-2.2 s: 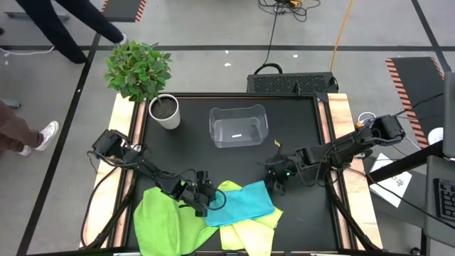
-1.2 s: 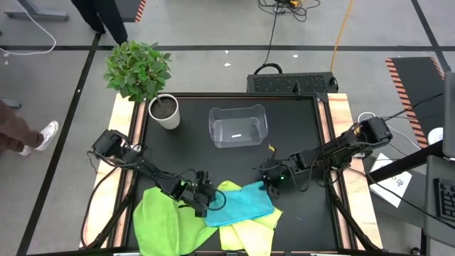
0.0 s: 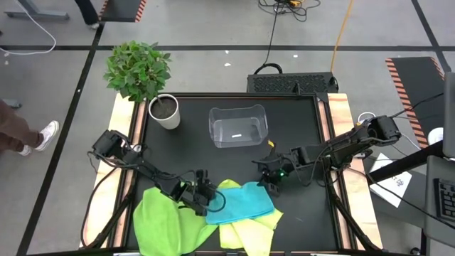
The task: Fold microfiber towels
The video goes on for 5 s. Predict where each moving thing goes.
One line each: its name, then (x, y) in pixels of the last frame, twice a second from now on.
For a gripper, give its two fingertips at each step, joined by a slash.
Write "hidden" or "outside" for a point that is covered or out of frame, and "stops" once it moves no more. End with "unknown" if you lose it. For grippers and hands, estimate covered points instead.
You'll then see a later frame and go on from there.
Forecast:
left gripper: (215, 192)/(214, 195) (216, 186)/(214, 197) (223, 191)/(220, 203) (248, 200)/(246, 212) (257, 205)/(256, 216) (254, 207)/(254, 217) (250, 208)/(250, 217) (245, 212)/(246, 218) (253, 214)/(253, 216) (258, 215)/(258, 218) (250, 216)/(250, 218)
right gripper: (257, 183)/(259, 186) (257, 183)/(259, 185) (257, 183)/(258, 185) (256, 179)/(258, 181) (256, 177)/(257, 179) (256, 177)/(258, 179) (257, 177)/(258, 179) (257, 179)/(259, 181) (257, 176)/(259, 178) (258, 176)/(260, 178) (245, 178)/(247, 179)

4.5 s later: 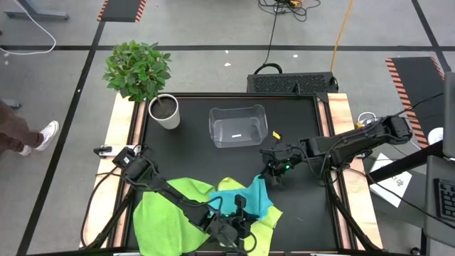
blue microfiber towel: (241, 199) (234, 202) (229, 203) (225, 203) stops
left gripper: (258, 215)/(258, 218) (250, 216)/(250, 218) (240, 217)/(240, 219) (231, 216)/(231, 219) (224, 214)/(225, 218) (219, 211)/(220, 215) (215, 212)/(216, 216) stops
right gripper: (258, 176)/(260, 178) (245, 178)/(247, 179) (237, 178)/(239, 180) (231, 179)/(233, 180) (231, 180)/(233, 182) (229, 179)/(236, 182) (229, 186)/(236, 191) (233, 202)/(235, 206) (235, 198)/(235, 203) (235, 193)/(237, 202) (235, 190)/(239, 202)

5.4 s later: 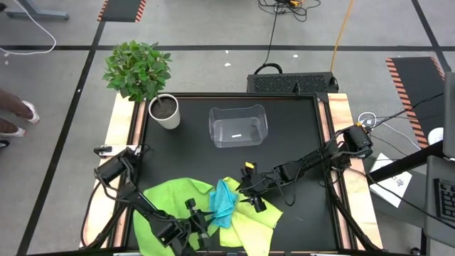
left gripper: (214, 212)/(215, 217) (213, 213)/(214, 216) (211, 215)/(212, 218) (209, 217)/(210, 219) (207, 220)/(208, 223) (207, 218)/(208, 220) (207, 215)/(208, 217) (207, 211)/(208, 214) (206, 209)/(208, 211) (206, 207)/(207, 209) (206, 204)/(207, 207)
right gripper: (235, 189)/(240, 201) (235, 191)/(238, 201) (234, 188)/(236, 193) (234, 186)/(235, 190) (236, 185)/(237, 188) (236, 186)/(238, 189) (237, 187)/(238, 190) (237, 188)/(239, 192) (238, 191)/(241, 197) (240, 193)/(243, 203) (238, 198)/(241, 209)

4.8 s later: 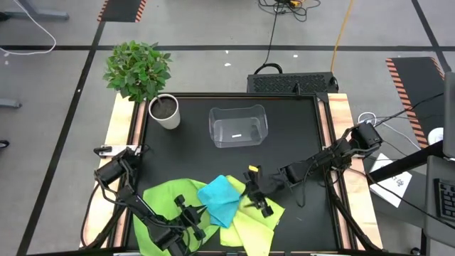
blue microfiber towel: (220, 201) (220, 201) (220, 201) (220, 201) (223, 199) (226, 197) (229, 195) (232, 194) (232, 194) (235, 193) (237, 193)
left gripper: (205, 206)/(207, 208) (206, 203)/(207, 205) (206, 200)/(207, 202) (206, 197)/(207, 199) (206, 197)/(207, 199) (206, 196)/(207, 199) (208, 198)/(209, 201) (216, 206)/(217, 210) (219, 200)/(222, 212) (217, 195)/(219, 205) (220, 198)/(223, 210)
right gripper: (240, 195)/(244, 206) (235, 202)/(238, 213) (229, 210)/(232, 220) (224, 217)/(226, 228) (229, 216)/(230, 224) (233, 215)/(235, 220) (237, 214)/(239, 216) (240, 211)/(241, 214) (239, 207)/(241, 210) (240, 201)/(242, 204) (240, 198)/(241, 201)

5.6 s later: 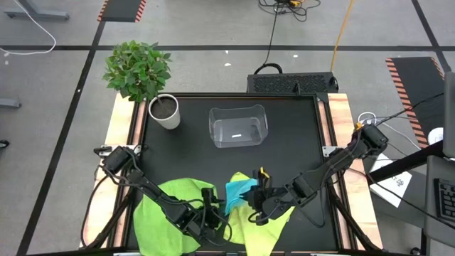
blue microfiber towel: (240, 193) (240, 193) (241, 190) (239, 191) (236, 192) (234, 190) (233, 185) (232, 184) (233, 178) (236, 169) (243, 172)
left gripper: (224, 201)/(228, 215) (225, 201)/(229, 211) (226, 193)/(230, 201) (223, 187)/(226, 194) (220, 180)/(222, 186) (219, 172)/(220, 178) (221, 166)/(223, 171) (226, 167)/(226, 172) (223, 162)/(225, 167) (225, 156)/(227, 161) (235, 165)/(236, 169)
right gripper: (240, 195)/(241, 198) (239, 189)/(240, 192) (240, 188)/(242, 191) (242, 192)/(243, 195) (243, 197)/(244, 200) (243, 199)/(244, 202) (241, 198)/(242, 200) (242, 195)/(242, 198) (242, 186)/(242, 189) (244, 178)/(245, 180) (253, 183)/(253, 187)

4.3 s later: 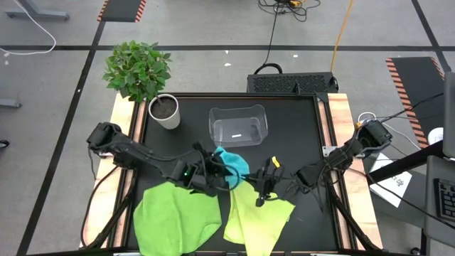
blue microfiber towel: (232, 168) (241, 170) (245, 174) (245, 177) (246, 175) (247, 171) (251, 171) stops
left gripper: (221, 151)/(223, 158) (231, 162)/(232, 167) (239, 164)/(240, 171) (241, 160)/(242, 171) (246, 157)/(246, 168) (243, 163)/(246, 174) (245, 169)/(247, 177) (251, 169)/(250, 176) (257, 171)/(252, 181) (252, 166)/(254, 179) (242, 172)/(242, 184)
right gripper: (240, 175)/(241, 177) (250, 181)/(250, 184) (253, 185)/(254, 192) (251, 186)/(252, 198) (241, 188)/(242, 198) (240, 178)/(237, 188) (252, 171)/(245, 178) (259, 168)/(252, 173) (260, 171)/(254, 175) (261, 171)/(256, 176) (263, 171)/(258, 176)

